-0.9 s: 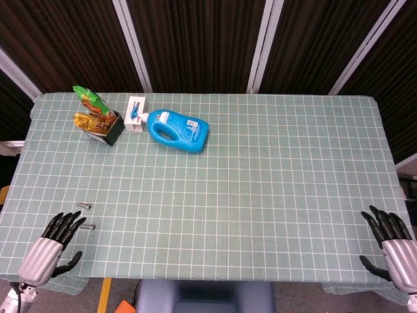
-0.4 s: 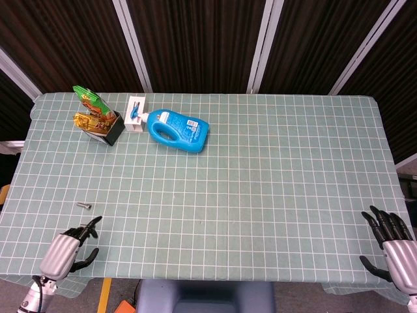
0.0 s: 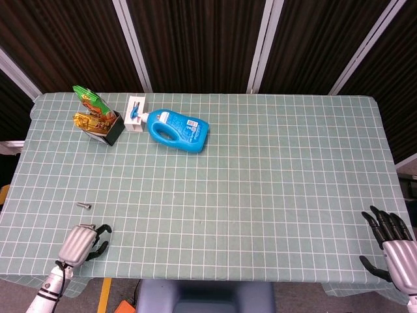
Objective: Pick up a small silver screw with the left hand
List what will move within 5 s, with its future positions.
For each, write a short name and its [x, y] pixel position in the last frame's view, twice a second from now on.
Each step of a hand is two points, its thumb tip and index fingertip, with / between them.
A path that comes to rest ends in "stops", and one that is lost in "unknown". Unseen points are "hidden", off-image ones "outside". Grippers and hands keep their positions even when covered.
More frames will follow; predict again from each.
small silver screw: [87, 226] [87, 226] [87, 226] [87, 226] [90, 225] [94, 225] [98, 227] stops
left robot hand: [106, 243]/[110, 231] [93, 230]/[95, 220] [87, 229]/[89, 221] [84, 228]/[85, 222] [86, 228]/[86, 222] [90, 228]/[90, 222] [94, 230]/[95, 224] [97, 231]/[99, 223] [87, 227]/[91, 214] [78, 212]/[80, 200] [80, 207]/[82, 200]

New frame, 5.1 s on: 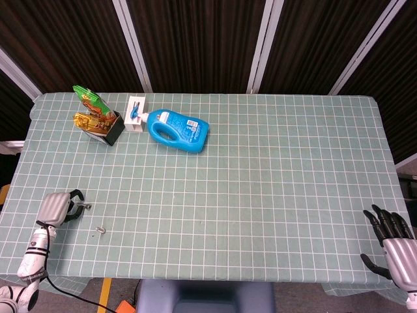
small silver screw: [84, 205] [85, 205] [84, 204] [86, 206] [87, 207] hidden hidden hidden hidden hidden [93, 215]
left robot hand: [81, 207]/[83, 200] [81, 207]/[82, 202] [80, 207]/[81, 202] [82, 208]/[83, 203] [83, 209]/[83, 204] [87, 213]/[90, 207] [91, 216]/[95, 210] [93, 218]/[98, 211] [93, 218]/[102, 209] [89, 221]/[99, 200] [92, 235]/[92, 202]

